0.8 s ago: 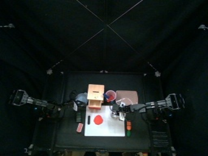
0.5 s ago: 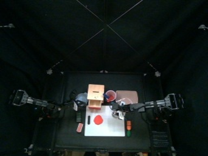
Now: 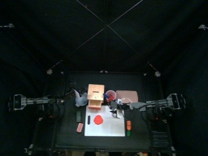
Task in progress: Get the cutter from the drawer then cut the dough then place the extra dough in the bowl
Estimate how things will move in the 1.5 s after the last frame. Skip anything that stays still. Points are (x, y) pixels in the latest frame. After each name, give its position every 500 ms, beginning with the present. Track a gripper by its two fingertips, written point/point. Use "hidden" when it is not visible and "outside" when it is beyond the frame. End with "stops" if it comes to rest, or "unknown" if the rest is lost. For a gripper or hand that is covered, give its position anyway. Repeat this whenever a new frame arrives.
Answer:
small wooden drawer with red front: (95, 104) (95, 104) (95, 103) (95, 99)
left gripper: (82, 96)/(82, 94) (93, 88)/(93, 86) (96, 86)/(95, 85) (95, 86)/(95, 84)
right gripper: (110, 112)/(111, 107) (99, 112)/(99, 110) (95, 111)/(96, 109) (95, 106)/(95, 104)

